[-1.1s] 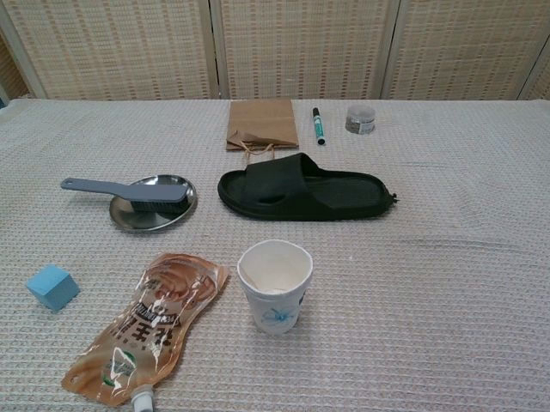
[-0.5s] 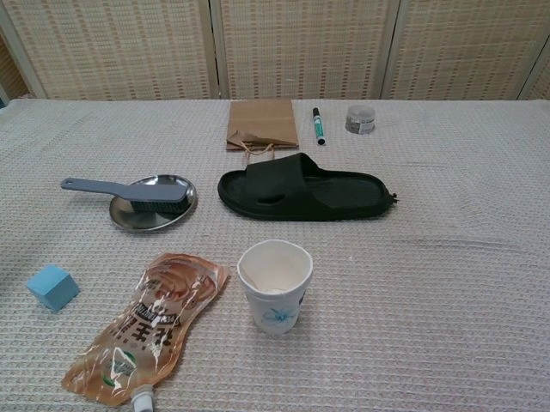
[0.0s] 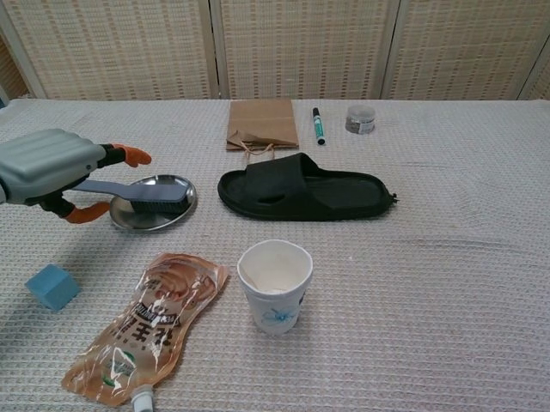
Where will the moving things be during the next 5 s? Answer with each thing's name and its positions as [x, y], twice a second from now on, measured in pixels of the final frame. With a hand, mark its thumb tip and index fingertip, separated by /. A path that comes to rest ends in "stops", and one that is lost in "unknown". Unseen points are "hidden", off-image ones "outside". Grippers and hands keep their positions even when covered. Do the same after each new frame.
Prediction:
grey shoe brush: [132, 193] [132, 193] [130, 194] [125, 191] [121, 181] [128, 169] [156, 158] [204, 166] [228, 165] [214, 170] [222, 168]
left robot hand: [108, 205]/[150, 160] [153, 203]/[189, 164] [161, 205]/[183, 183] [157, 202]/[177, 180] [150, 192]/[172, 170] [161, 176]/[180, 153] [187, 165]/[205, 142] [234, 174]/[253, 152] [259, 174]/[277, 153] [246, 175]/[263, 154] [254, 177]/[272, 156]
right robot hand: outside outside outside outside outside [467, 214]/[407, 166] [402, 220]/[352, 192] [399, 223]/[349, 193] [398, 223]/[347, 192] [399, 222]/[348, 192] [403, 222]/[351, 192]

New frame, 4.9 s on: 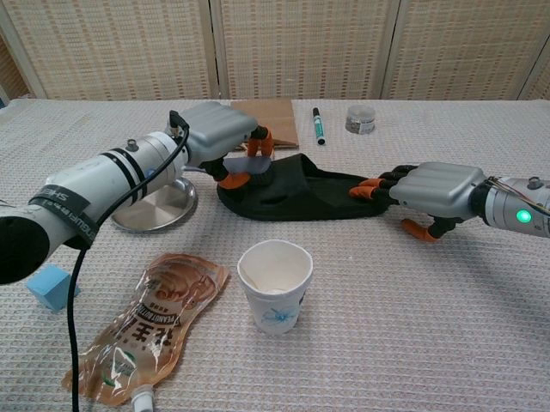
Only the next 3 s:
grey shoe brush: [217, 169] [242, 165] [203, 162] [160, 158] [132, 181] [131, 181] [134, 187]
left robot hand: [249, 177]/[267, 155] [272, 176]/[292, 156] [234, 173]/[253, 152] [189, 169]/[211, 146] [159, 197]/[182, 176] [159, 196]/[205, 154] [156, 189]/[204, 139]
right robot hand: [402, 222]/[350, 192] [407, 222]/[354, 192] [409, 222]/[355, 192] [410, 222]/[357, 192] [407, 223]/[353, 195] [411, 215]/[357, 189] [457, 196]/[394, 144]

